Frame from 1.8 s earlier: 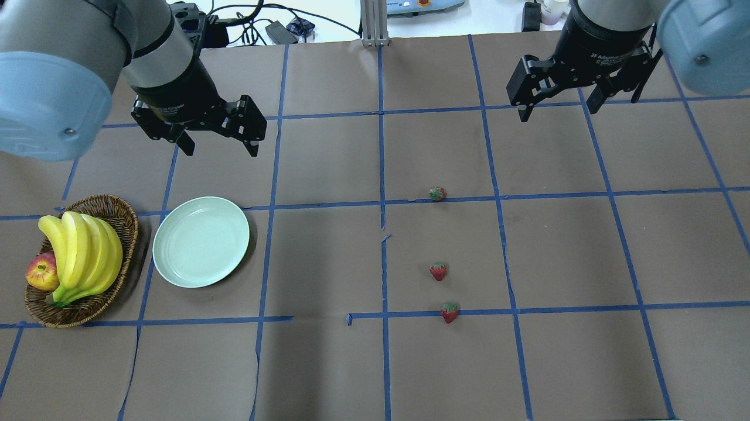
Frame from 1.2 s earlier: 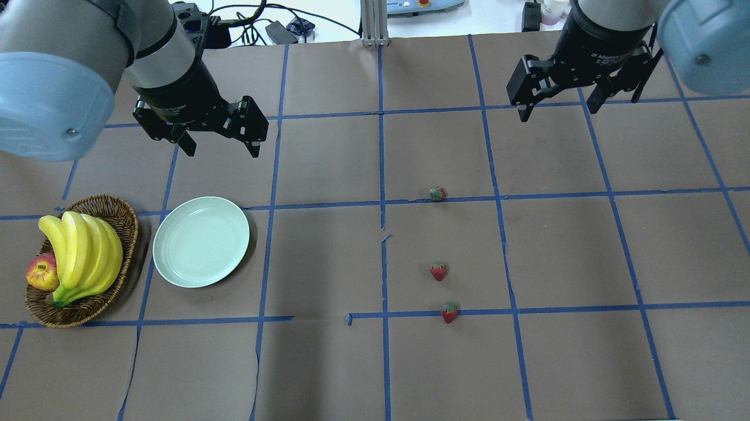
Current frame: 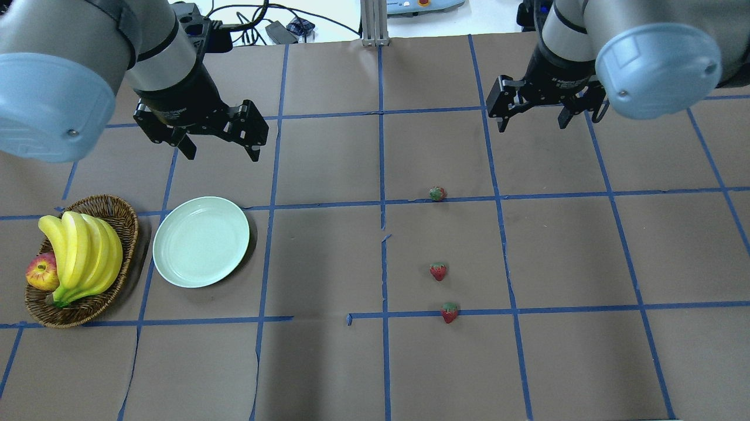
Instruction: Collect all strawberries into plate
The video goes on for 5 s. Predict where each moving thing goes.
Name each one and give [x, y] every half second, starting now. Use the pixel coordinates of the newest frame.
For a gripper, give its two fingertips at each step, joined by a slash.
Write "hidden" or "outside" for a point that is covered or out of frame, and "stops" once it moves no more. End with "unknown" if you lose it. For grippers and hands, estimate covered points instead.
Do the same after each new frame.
red strawberry: [437, 194] [437, 194] [437, 194] [437, 194] [404, 196] [350, 213] hidden hidden [293, 247] stops
robot's left gripper: [196, 156]/[255, 156] [199, 163]/[257, 163] [202, 164]/[260, 165] [203, 165]/[261, 166] [203, 166]/[261, 167] [204, 166]/[261, 167] [204, 166]/[261, 167] [204, 167]/[261, 168] [204, 169]/[262, 170] [209, 175]/[266, 176] [212, 177]/[269, 178]
robot's right gripper: [503, 129]/[558, 126] [468, 165]/[514, 166] [433, 185]/[473, 188] [426, 192]/[456, 196] [416, 187]/[430, 190] [345, 213]/[359, 216] [322, 235]/[338, 239] [335, 217]/[376, 225] [418, 224]/[461, 228] [420, 267]/[463, 270] [417, 272]/[453, 274]

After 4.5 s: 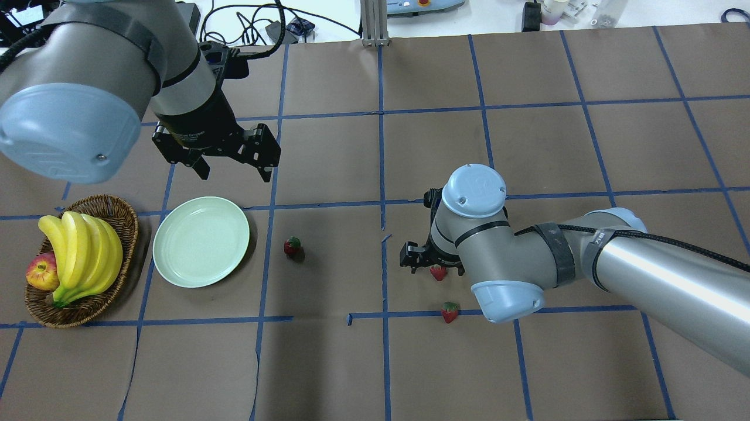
red strawberry: [438, 271] [438, 271] hidden hidden hidden [330, 219] stops
red strawberry: [450, 312] [450, 312] [450, 312] [450, 312] [450, 312] [450, 312] [450, 312] [447, 308] [423, 272] [401, 264] [379, 256]
robot's right gripper: [418, 268]/[461, 271] [419, 273]/[452, 274] [413, 253]/[428, 255] [343, 247]/[358, 249] [326, 243]/[361, 249] [398, 262]/[443, 265] [432, 304]/[477, 304] [435, 312]/[461, 312] [415, 271]/[430, 273] [368, 249]/[383, 252] [358, 241]/[395, 249]

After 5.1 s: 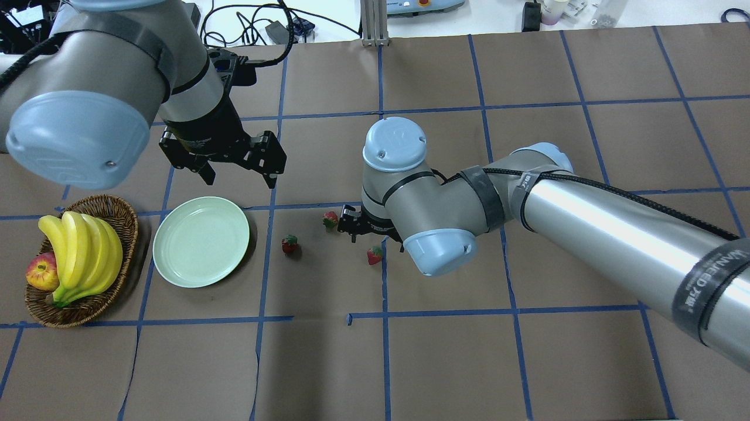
red strawberry: [291, 244] [291, 244] [291, 244] [291, 244] [291, 244] [291, 244] [286, 243] [265, 238] [244, 233] [219, 232] [233, 230]
robot's left gripper: [215, 181]/[272, 183] [215, 181]/[271, 183] [215, 181]/[271, 183] [232, 186]/[284, 186] [256, 234]/[301, 233] [263, 243]/[304, 243] [276, 237]/[303, 237] [280, 240]/[301, 240] [270, 228]/[284, 228] [218, 228]/[232, 231] [205, 225]/[244, 233]
robot's right gripper: [361, 240]/[400, 248] [427, 217]/[474, 223] [526, 162]/[581, 164] [563, 98]/[627, 99] [568, 107]/[634, 107] [567, 114]/[634, 114] stops

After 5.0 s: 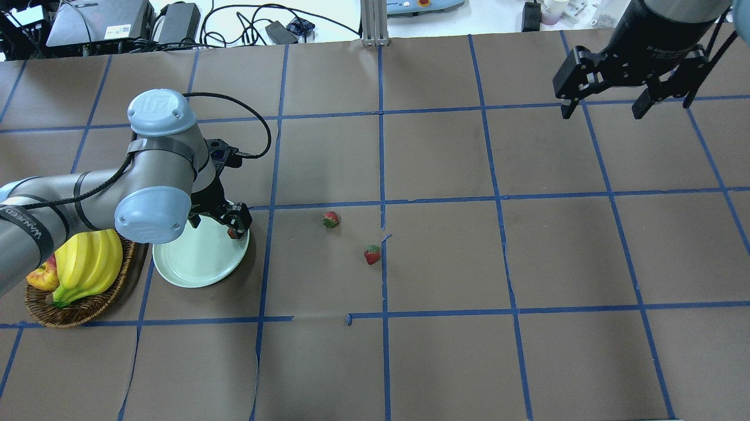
red strawberry: [330, 219] [330, 219] [330, 219] [327, 215] [303, 204] [226, 207] [203, 235] hidden hidden hidden hidden
red strawberry: [373, 254] [373, 254] [373, 254] [373, 254] [373, 254] [373, 254] [373, 254] [373, 254] [373, 254] [373, 254] [350, 247]
robot's left gripper: [203, 226]/[239, 234] [272, 215]/[314, 214] [313, 218]/[348, 215] [323, 222]/[343, 221] [302, 203]/[315, 203] [223, 212]/[237, 213] [202, 238]/[217, 240] [256, 215]/[299, 215] [327, 226]/[369, 220] [356, 247]/[383, 244] [358, 252]/[382, 250]

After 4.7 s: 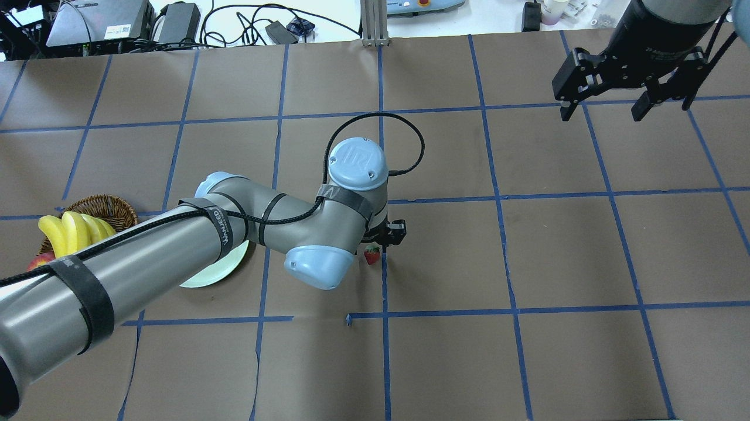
red strawberry: [373, 254] [337, 243] [302, 233] [267, 223] [202, 248] [201, 272] [206, 270] [212, 267] stops
robot's left gripper: [356, 250]/[383, 247] [358, 253]/[383, 251] [356, 242]/[370, 242] [263, 221]/[278, 221] [195, 244]/[209, 246] [172, 235]/[201, 241] [157, 182]/[205, 188] [188, 135]/[244, 137] [195, 126]/[254, 129] stops
robot's right gripper: [566, 116]/[633, 116] [566, 116]/[633, 116] [566, 116]/[633, 116] [566, 115]/[632, 116] [566, 114]/[633, 115] [566, 115]/[632, 115] [565, 115]/[631, 116] [563, 115]/[630, 115] [566, 109]/[634, 110] [575, 105]/[647, 105] [569, 91]/[635, 80]

